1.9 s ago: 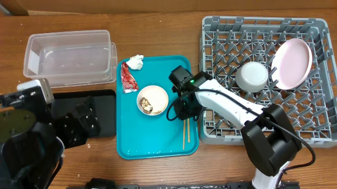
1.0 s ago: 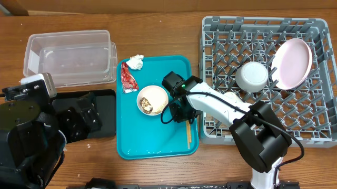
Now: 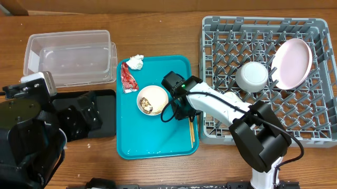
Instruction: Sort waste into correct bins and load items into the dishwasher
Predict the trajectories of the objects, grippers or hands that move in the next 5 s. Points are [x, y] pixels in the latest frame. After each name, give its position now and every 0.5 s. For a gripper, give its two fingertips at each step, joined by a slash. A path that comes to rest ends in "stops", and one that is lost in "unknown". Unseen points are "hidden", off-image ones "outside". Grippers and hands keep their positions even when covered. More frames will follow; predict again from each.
wooden chopstick: [190, 119] [186, 119] [183, 114] [197, 96] [211, 77] [209, 81] [207, 84] stops
robot's right gripper: [183, 115]/[191, 112] [180, 117]/[186, 115] [182, 108]/[182, 108] [198, 70]/[198, 70] [209, 67]/[219, 65] [178, 89]/[189, 84] [182, 112]/[191, 108] [184, 112]/[193, 109] [182, 112]/[191, 107] [181, 114]/[191, 108] [181, 105]/[191, 99]

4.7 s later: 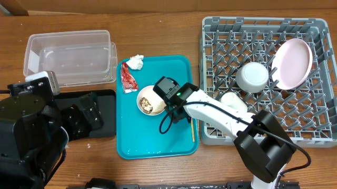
wooden chopstick: [191, 112] [190, 113] [188, 114] [184, 111] [194, 99] [205, 85] hidden hidden hidden [207, 86] [207, 86]
robot's right gripper: [177, 113]/[187, 107] [183, 107]/[193, 102] [182, 111]/[188, 107] [181, 104]/[181, 104] [184, 80]/[184, 80] [215, 53]/[215, 53] [191, 72]/[205, 69] [173, 80]/[188, 77] [170, 91]/[200, 78] [227, 87]/[265, 78] [255, 75]/[289, 77]

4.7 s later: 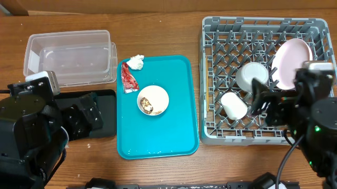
small pink bowl: [153, 100] [153, 100] [153, 100] [153, 100] [153, 100] [153, 100] [153, 100] [150, 101] [135, 99] [96, 99] [90, 105]
robot's left gripper: [57, 107]/[96, 96] [57, 107]/[96, 96] [57, 107]/[96, 96] [57, 107]/[96, 96] [56, 107]/[96, 96] [101, 98]/[133, 93] [148, 101]/[170, 105] [162, 105]/[164, 106] [150, 103]/[150, 103] [105, 89]/[105, 89] [98, 97]/[98, 97]
robot's right gripper: [255, 78]/[294, 79] [242, 89]/[271, 86] [234, 107]/[260, 102] [233, 109]/[259, 105] stops

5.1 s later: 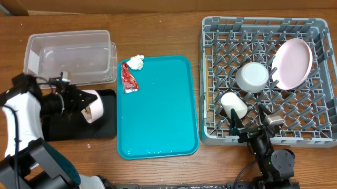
small pink bowl: [91, 106] [83, 105] [84, 107] [96, 117] [97, 115] [97, 115] [97, 115] [97, 115] [97, 115] [96, 116] [93, 118]
robot's left gripper: [96, 97]/[96, 97] [84, 101]/[84, 101] [81, 100]/[81, 100] [82, 101]/[82, 101] [86, 106]/[86, 104] [83, 100]/[91, 96] [91, 111]/[100, 107] [101, 111]/[107, 108] [102, 108]/[108, 104] [105, 109]/[110, 105] [106, 111]/[110, 108]

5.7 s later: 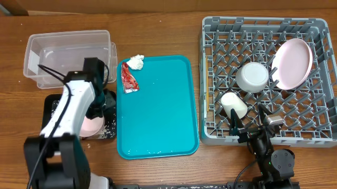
small pink bowl: [88, 121] [100, 93] [148, 61] [209, 46] [219, 58] [224, 67] [217, 72] stops
robot's left gripper: [102, 112]/[102, 112] [108, 89]/[108, 89] [152, 59]/[152, 59] [218, 53]/[218, 53] [229, 59]/[229, 59] [222, 62]/[226, 60] [184, 59]/[194, 48] [128, 80]/[153, 74] [128, 65]/[151, 64] [129, 67]/[149, 67] [138, 66]/[138, 66]

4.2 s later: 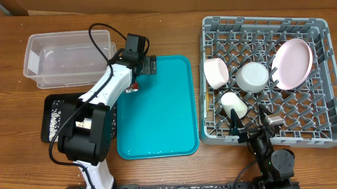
crumpled white napkin: hidden hidden hidden hidden hidden hidden [138, 62] [138, 62] hidden hidden [102, 69]
robot's left gripper: [128, 64]/[151, 64] [132, 63]/[146, 64] [138, 74]/[138, 74] [129, 56]/[142, 55] [128, 63]/[149, 63] [139, 71]/[139, 71] [130, 42]/[139, 42] [132, 65]/[151, 65] [140, 66]/[141, 66] [128, 55]/[128, 55] [83, 66]/[109, 59]

